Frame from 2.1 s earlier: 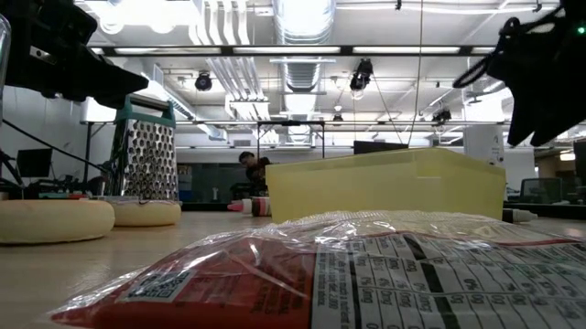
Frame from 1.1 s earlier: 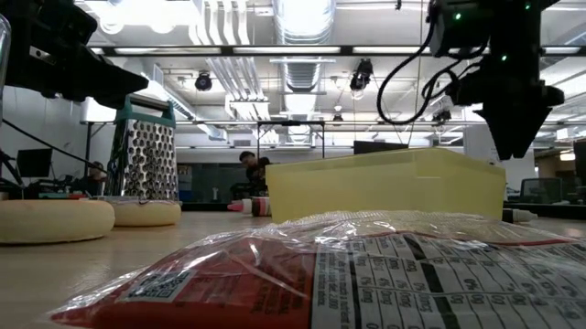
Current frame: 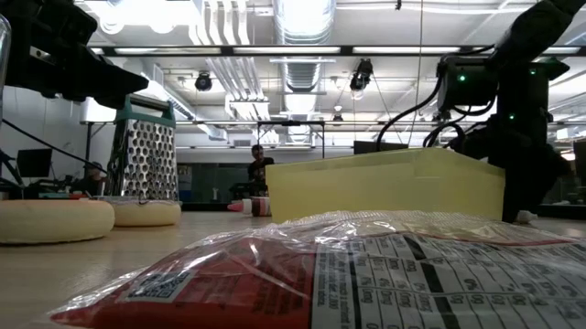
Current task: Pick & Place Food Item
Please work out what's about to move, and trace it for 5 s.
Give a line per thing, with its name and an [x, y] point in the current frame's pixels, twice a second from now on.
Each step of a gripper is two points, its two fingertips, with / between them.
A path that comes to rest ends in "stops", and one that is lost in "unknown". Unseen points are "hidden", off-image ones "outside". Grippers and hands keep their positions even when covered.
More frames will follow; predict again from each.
robot's right gripper: [513, 225]/[527, 226] [508, 222]/[518, 223] [496, 215]/[503, 216] [483, 188]/[490, 189] [454, 136]/[462, 137] [458, 166]/[466, 167] [464, 194]/[473, 194] [455, 191]/[475, 191] [433, 169]/[451, 171] [369, 95]/[375, 101] [325, 111]/[327, 112]

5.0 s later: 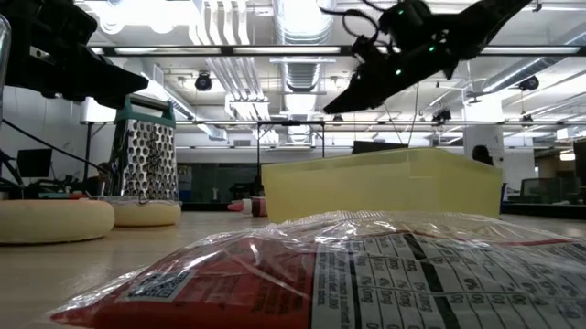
robot's right gripper: [325, 111]/[327, 112] [284, 138]/[284, 138] [263, 169]/[263, 170] [260, 163]/[259, 165] [281, 162]/[279, 164] [287, 182]/[285, 185] [289, 191]/[287, 193] [306, 193]/[306, 197] [288, 180]/[294, 185] [284, 182]/[293, 185] [274, 173]/[284, 178]

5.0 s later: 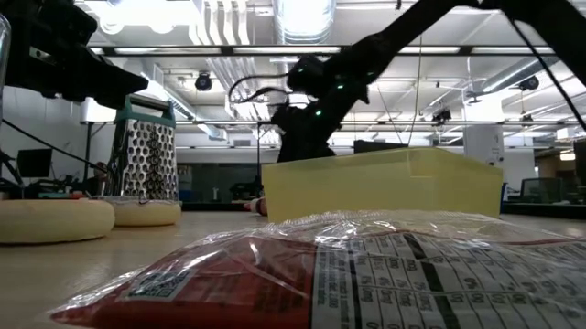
red sauce bottle with pink tip: [275, 207] [275, 207] [275, 207] [277, 207] [287, 207] [287, 206] [287, 206] [286, 175] [305, 132] [369, 113] [409, 112]
robot's right gripper: [274, 173]/[284, 178] [287, 152]/[296, 160] [280, 191]/[294, 196] [281, 199]/[295, 200] [286, 212]/[299, 213] [285, 216]/[297, 217] [286, 214]/[297, 215] [280, 183]/[291, 183] [299, 138]/[310, 139] [362, 121]/[375, 123] [402, 120]/[416, 122]

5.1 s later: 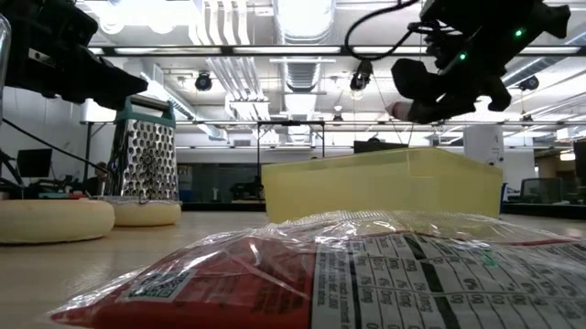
red sauce bottle with pink tip: [417, 112] [451, 144] hidden hidden hidden hidden hidden hidden hidden hidden hidden
robot's right gripper: [408, 119]/[423, 121] [446, 150]/[463, 151] [465, 165]/[483, 164] [468, 190]/[486, 191] [465, 196]/[488, 197] [462, 195]/[490, 197] [442, 173]/[467, 174] [387, 123]/[405, 126] [342, 99]/[349, 103] [314, 106]/[316, 111] [315, 97]/[318, 102]

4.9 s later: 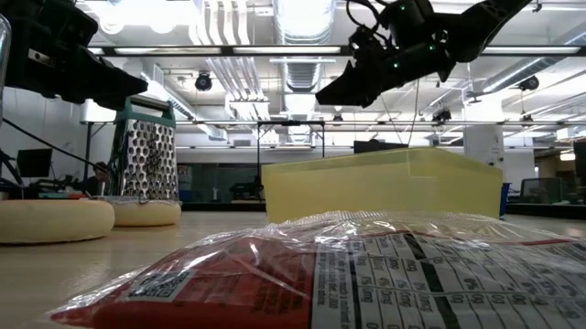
robot's left gripper: [147, 87]/[146, 86] [147, 87]/[146, 86] [147, 87]/[146, 86] [150, 85]/[149, 84] [159, 68]/[159, 67] [154, 92]/[155, 91] [115, 121]/[116, 121] [111, 142]/[121, 141] [83, 181]/[99, 183] [94, 184]/[104, 187] [94, 189]/[102, 195]

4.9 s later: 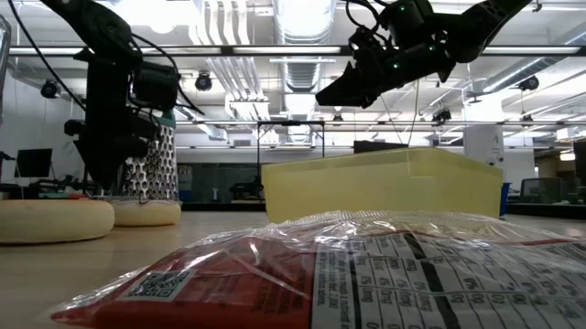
dark bottle with white label: hidden hidden hidden hidden hidden hidden hidden [262, 97] [274, 85] [277, 79] [277, 79]
robot's left gripper: [97, 184]/[105, 191] [94, 202]/[100, 210] [101, 210]/[106, 216] [104, 211]/[109, 216] [112, 210]/[117, 213] [146, 181]/[152, 183] [207, 148]/[213, 147] [257, 111]/[262, 108] [267, 103]/[267, 100] stops

